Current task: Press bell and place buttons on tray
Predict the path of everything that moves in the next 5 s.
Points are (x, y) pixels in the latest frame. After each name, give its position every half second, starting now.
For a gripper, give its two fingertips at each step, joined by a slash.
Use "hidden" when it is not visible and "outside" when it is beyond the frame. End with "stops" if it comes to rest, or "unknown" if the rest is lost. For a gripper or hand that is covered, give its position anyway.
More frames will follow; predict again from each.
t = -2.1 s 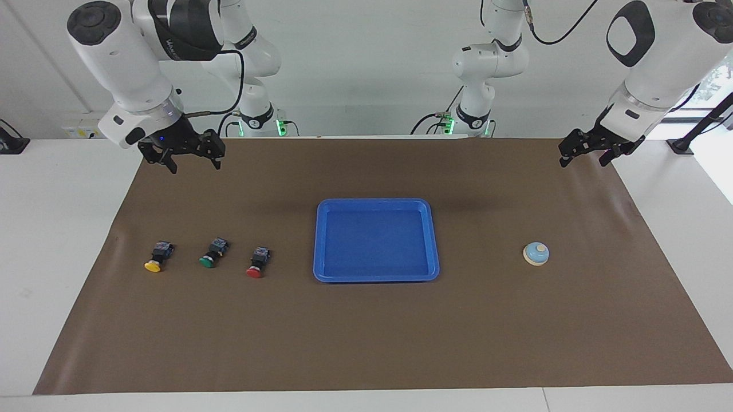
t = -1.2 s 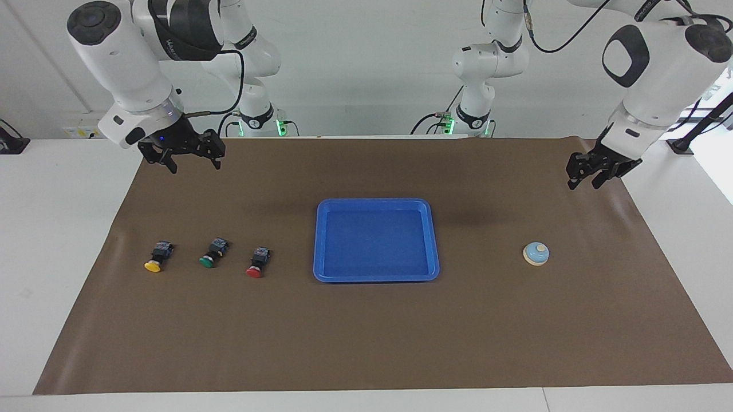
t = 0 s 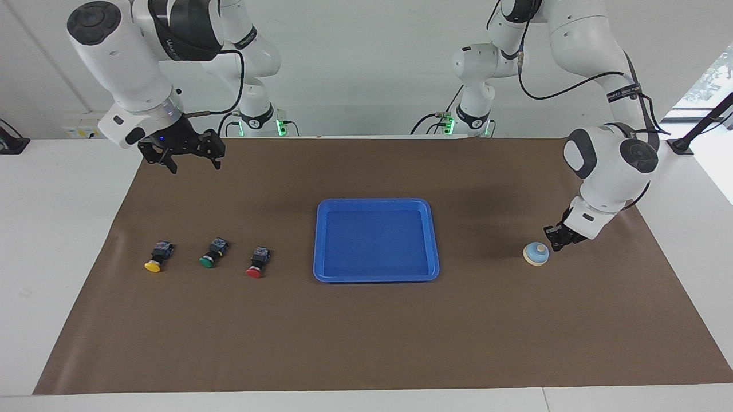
robot's left gripper: (557, 247)/(557, 247) (552, 247)/(552, 247) (548, 248)/(549, 248) (569, 215)/(573, 214) (568, 167)/(599, 164) (566, 161)/(603, 159) stops
robot's right gripper: (176, 169)/(216, 166) (176, 169)/(216, 166) (176, 169)/(216, 166) (176, 169)/(216, 166) (177, 168)/(217, 164) (177, 161)/(217, 158) (176, 160)/(216, 156) (184, 173)/(224, 170) (215, 211)/(251, 211) (237, 243)/(270, 246) (241, 253)/(273, 257)

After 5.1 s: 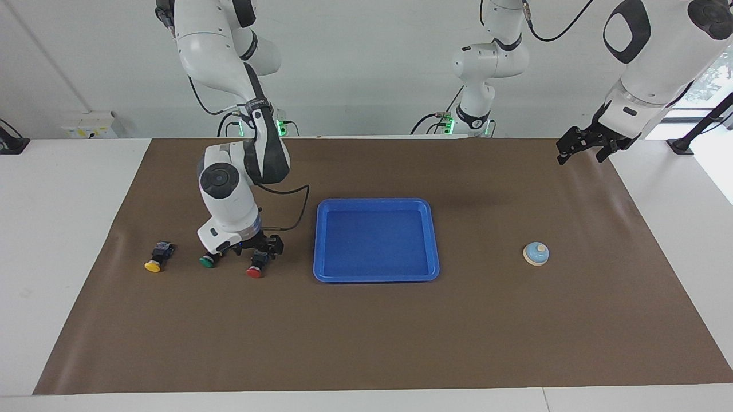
red push button: (259, 262) (259, 262) (259, 262) (260, 259) (300, 237) (347, 223) (346, 233) (341, 240) stops
robot's right gripper: (240, 253)/(272, 257) (242, 258)/(272, 261) (252, 262)/(266, 263) (251, 256)/(267, 258) (311, 224)/(327, 225) (343, 219)/(357, 219) (340, 235)/(354, 236) (334, 240)/(350, 241) (320, 232)/(351, 236) (252, 229)/(286, 236) (198, 235)/(231, 243)

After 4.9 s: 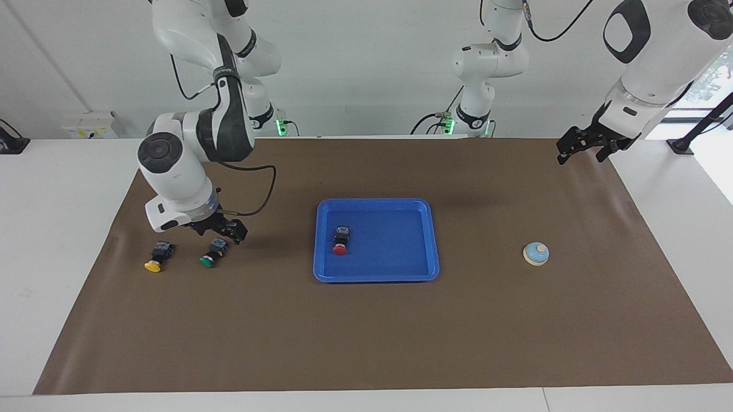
green push button: (214, 253) (214, 253) (214, 253) (214, 253) (242, 244) (282, 232) (320, 229) (359, 233) (370, 235) stops
robot's right gripper: (202, 233)/(235, 241) (199, 245)/(228, 254) (202, 248)/(231, 256) (213, 251)/(226, 254) (224, 245)/(238, 247) (312, 218)/(326, 220) (368, 223)/(382, 225) (366, 234)/(379, 236) (360, 228)/(385, 233) (338, 221)/(369, 229) (240, 227)/(273, 236)

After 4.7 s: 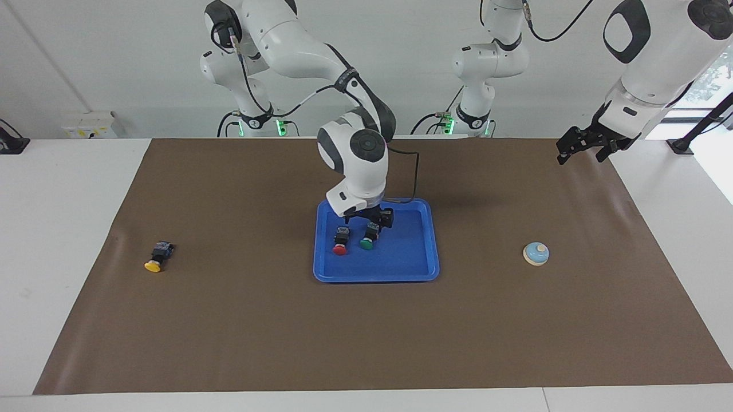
yellow push button: (159, 256) (159, 256) (159, 256) (159, 256) (159, 256) (159, 256) (207, 247) (296, 224) (377, 215) (392, 229) (405, 242)
robot's right gripper: (312, 221)/(344, 230) (202, 232)/(237, 239) (141, 238)/(174, 243) (142, 242)/(172, 247) (145, 247)/(173, 251) (157, 248)/(170, 250) (192, 242)/(206, 243) (293, 215)/(308, 216) (372, 208)/(386, 210) (398, 229)/(412, 230) (398, 237)/(411, 238)

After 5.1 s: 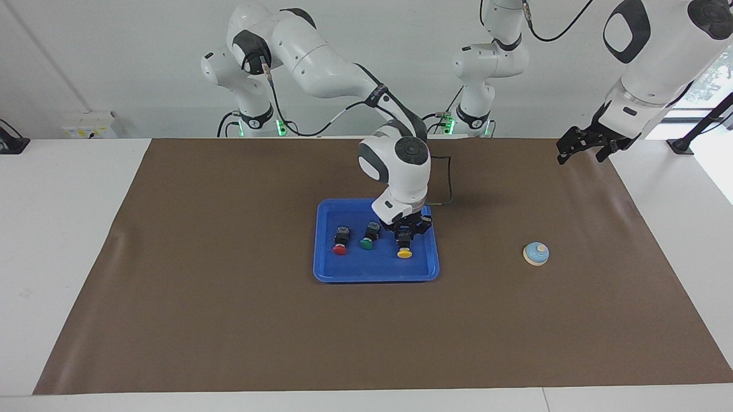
robot's left gripper: (565, 160)/(600, 157) (565, 160)/(600, 157) (565, 160)/(600, 157) (565, 160)/(600, 157) (564, 161)/(600, 158) (566, 201)/(581, 200) (564, 248)/(565, 248) (550, 248)/(551, 248) (548, 251)/(549, 251) (560, 236)/(560, 236) (573, 178)/(593, 176)
robot's right gripper: (397, 237)/(412, 238) (365, 228)/(397, 235) (295, 225)/(331, 232) (213, 217)/(253, 217) (174, 179)/(217, 175) (169, 156)/(212, 153) (160, 156)/(203, 155) stops

